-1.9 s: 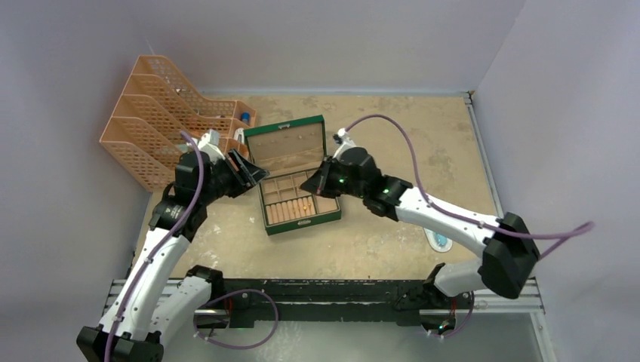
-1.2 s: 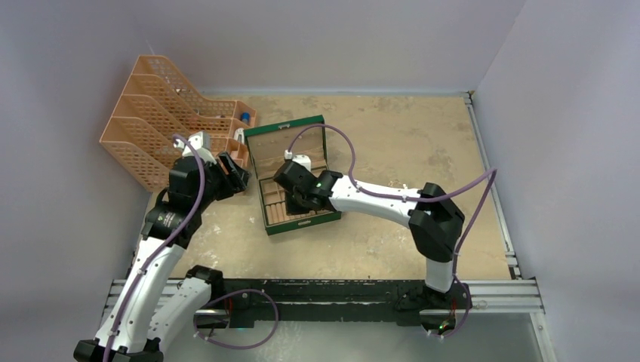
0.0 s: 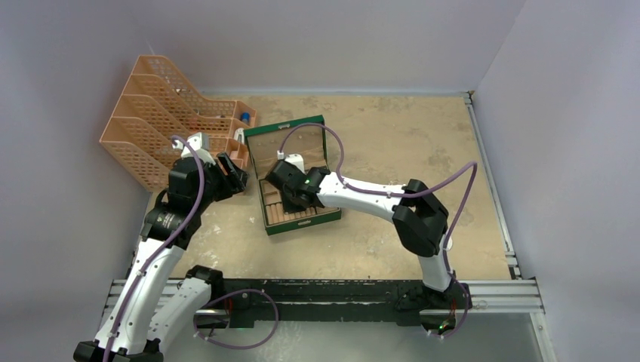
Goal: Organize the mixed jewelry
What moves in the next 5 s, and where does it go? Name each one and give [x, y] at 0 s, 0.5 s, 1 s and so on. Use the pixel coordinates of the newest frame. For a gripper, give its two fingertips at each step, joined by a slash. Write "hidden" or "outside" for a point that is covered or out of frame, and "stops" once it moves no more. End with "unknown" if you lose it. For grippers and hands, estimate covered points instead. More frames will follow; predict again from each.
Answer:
robot's left gripper: [230, 179]/[247, 174] [230, 179]/[247, 174] [230, 179]/[247, 173] [232, 179]/[252, 173] [244, 181]/[265, 178] [265, 191]/[281, 191] [270, 193]/[285, 194] [273, 193]/[286, 194] [275, 191]/[288, 192] stops
robot's right gripper: [291, 207]/[291, 207] [290, 208]/[290, 208] [287, 207]/[290, 207] [289, 191]/[300, 190] [364, 174]/[378, 179] [382, 178]/[395, 184] [380, 181]/[397, 189] [381, 194]/[396, 202] [386, 179]/[398, 185] [392, 176]/[406, 179] [395, 187]/[404, 188]

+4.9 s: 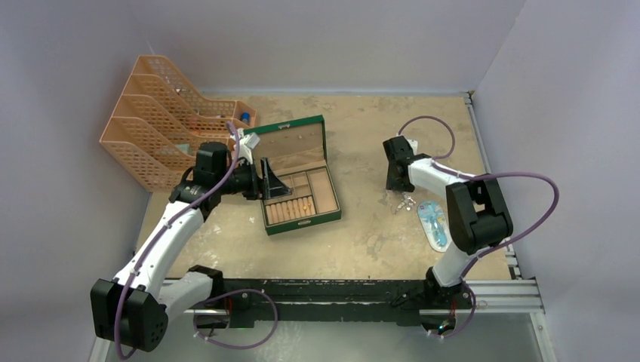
robot's left gripper: [278, 191]/[291, 191] [280, 191]/[293, 191] [286, 187]/[297, 188] [313, 180]/[325, 183] [352, 169]/[363, 171] [359, 169]/[371, 171] [360, 173]/[371, 175] [363, 176]/[375, 177] stops
robot's right gripper: [395, 188]/[404, 189] [402, 182]/[410, 183] [404, 179]/[404, 179] [406, 178]/[406, 178] [405, 176]/[409, 178] [404, 183]/[410, 186] [408, 186]/[408, 186] [407, 179]/[415, 183] [404, 192]/[408, 194] [403, 191]/[411, 194] [409, 190]/[409, 190]

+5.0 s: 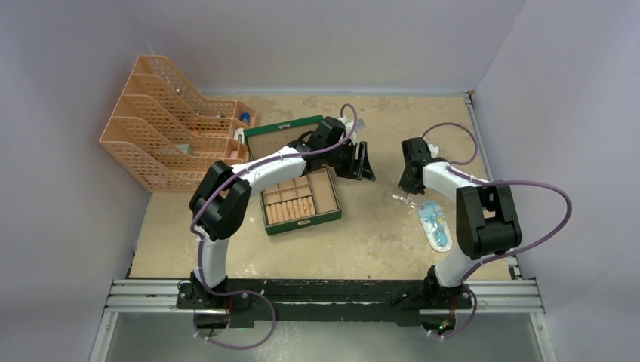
silver chain necklace: [401, 199] [400, 197] [400, 197] [401, 197] [401, 198] [399, 197] [398, 192] [393, 182] [392, 176] stops
robot's left gripper: [363, 178]/[374, 178] [364, 180]/[376, 180] [365, 181]/[376, 181] [365, 181]/[376, 181] [365, 181]/[376, 181] [367, 180]/[378, 179] [371, 179]/[382, 177] [373, 180]/[387, 178] [381, 181]/[394, 180] [384, 184]/[393, 182] [385, 179]/[386, 179]
robot's right gripper: [409, 190]/[409, 190] [406, 187]/[417, 191] [405, 188]/[417, 192] [406, 187]/[409, 188] [406, 190]/[407, 190] [408, 189]/[408, 189] [407, 179]/[407, 179] [400, 164]/[400, 164] [398, 157]/[398, 157] [399, 146]/[399, 146] [397, 149]/[397, 149]

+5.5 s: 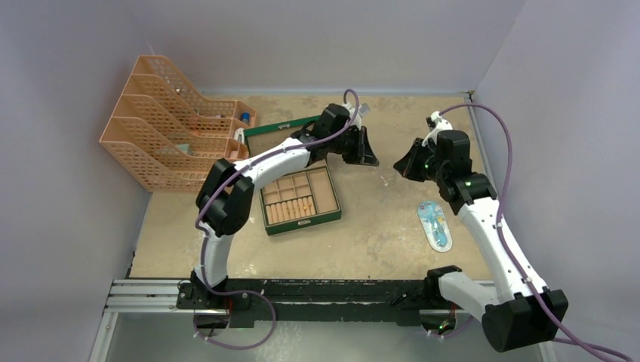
silver chain necklace: [385, 180] [373, 180] [365, 170] [357, 160] [347, 157] [337, 154] [338, 154] [342, 150] [327, 152] [319, 154] [294, 157]
robot's left gripper: [377, 163]/[378, 163] [372, 161]/[373, 161] [371, 155]/[372, 155] [360, 137]/[361, 137] [350, 124]/[351, 125] [347, 128]/[348, 129] [347, 130]/[348, 131] [345, 131]/[345, 131] [319, 129]/[320, 129] [304, 132]/[305, 132] [280, 134]/[281, 134]
robot's right gripper: [396, 164]/[396, 164] [382, 177]/[382, 177] [371, 176]/[378, 177] [366, 160]/[374, 159] [345, 153]/[354, 150] [345, 145]/[353, 143] [343, 142]/[349, 141] [346, 137]/[346, 137] [346, 140]/[346, 140] [332, 143]/[332, 143] [308, 143]/[308, 143]

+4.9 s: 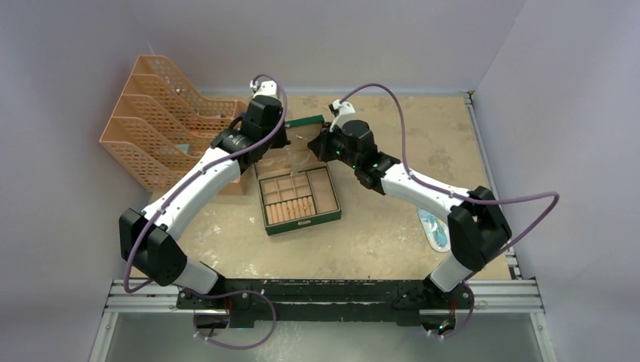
robot's left gripper: [282, 134]/[283, 134] [271, 139]/[272, 139] [269, 139]/[270, 139] [269, 137]/[271, 137] [266, 137]/[270, 137] [263, 137]/[266, 137] [266, 135]/[269, 134] [268, 135]/[271, 134] [271, 130]/[277, 130] [272, 146]/[285, 146] [277, 151]/[287, 154]
robot's right gripper: [310, 143]/[310, 143] [301, 140]/[301, 140] [298, 133]/[298, 133] [300, 133]/[300, 133] [300, 133]/[300, 133] [301, 132]/[301, 132] [303, 133]/[303, 133] [305, 133]/[307, 133] [308, 138]/[311, 138] [305, 158]/[314, 160] [299, 156]/[305, 159]

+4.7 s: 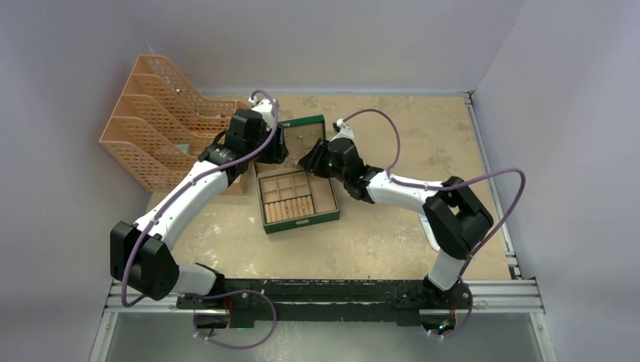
robot's left gripper: [275, 150]/[287, 152] [276, 149]/[285, 154] [276, 156]/[282, 160] [273, 153]/[278, 157] [273, 158]/[277, 162] [275, 164]/[276, 165] [276, 164]/[276, 165] [278, 166]/[278, 167] [282, 173]/[282, 174] [284, 167]/[285, 168] [287, 166]/[288, 167]
robot's right gripper: [300, 161]/[308, 163] [298, 158]/[306, 162] [301, 162]/[306, 165] [297, 157]/[302, 160] [297, 158]/[301, 161] [297, 159]/[297, 159] [293, 148]/[293, 148] [290, 147]/[290, 147] [289, 148]/[289, 148] [291, 148]/[296, 151] [296, 140]/[302, 145]

